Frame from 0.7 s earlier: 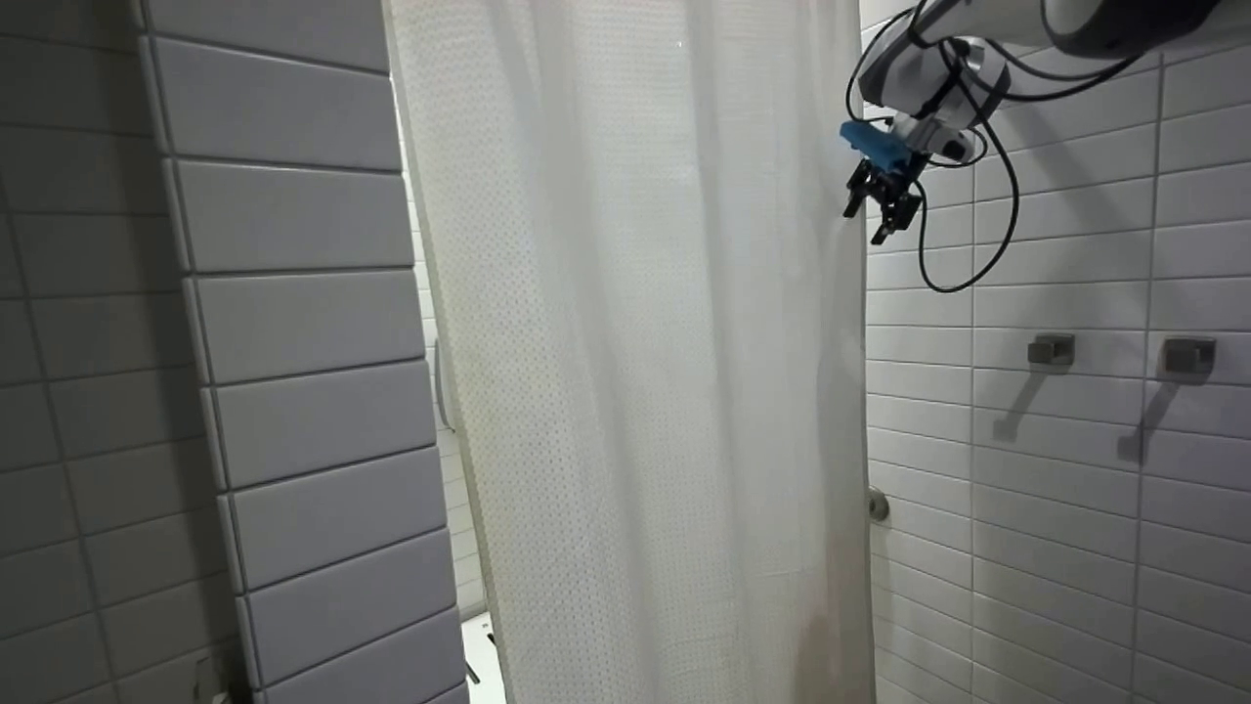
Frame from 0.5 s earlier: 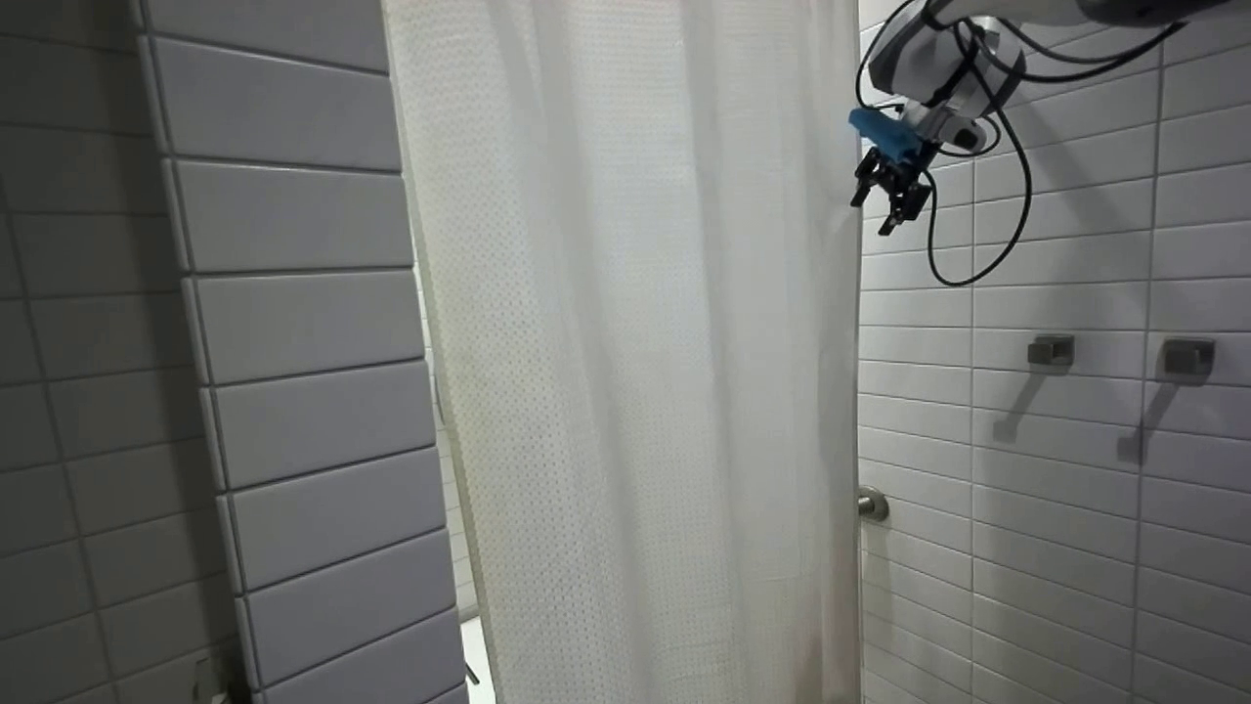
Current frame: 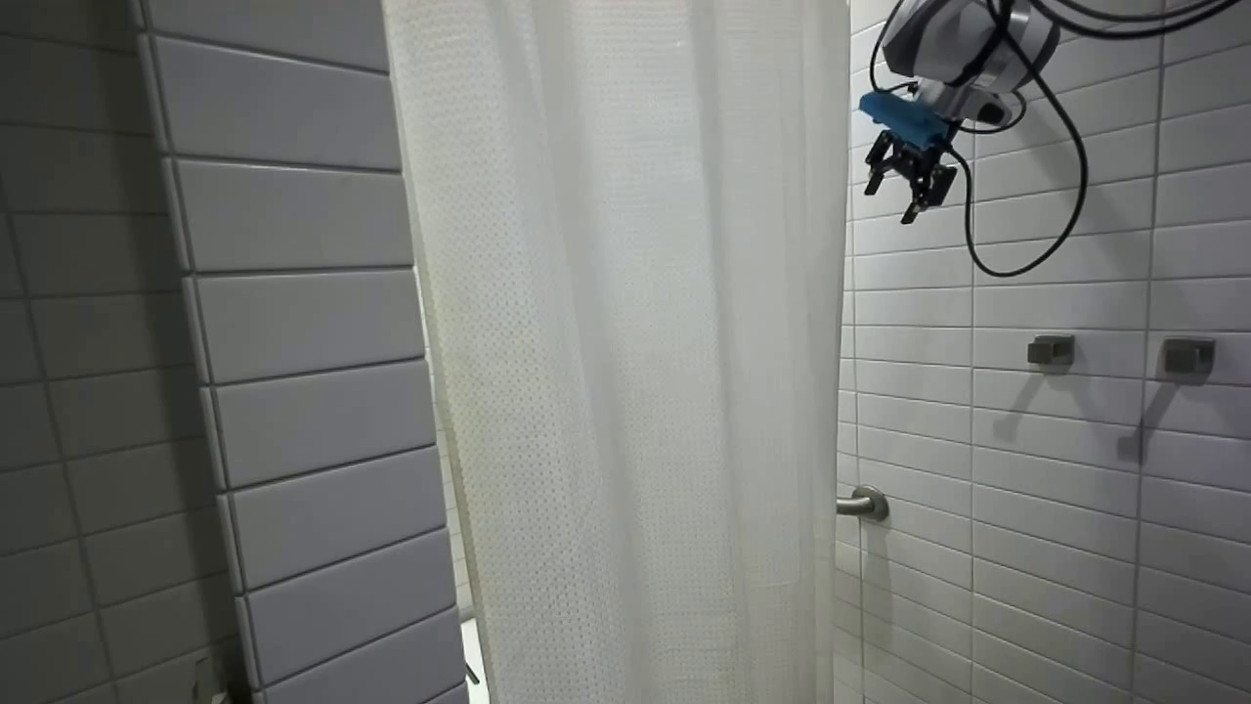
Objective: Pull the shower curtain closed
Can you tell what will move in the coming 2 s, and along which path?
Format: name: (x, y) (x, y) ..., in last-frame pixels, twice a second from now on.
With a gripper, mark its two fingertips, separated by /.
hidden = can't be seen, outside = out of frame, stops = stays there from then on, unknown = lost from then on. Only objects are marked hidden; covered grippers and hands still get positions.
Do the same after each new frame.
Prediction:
gripper: (903, 223)/(869, 197) (918, 207)/(866, 185) (894, 208)/(825, 191) (865, 209)/(794, 190) (867, 209)/(796, 190)

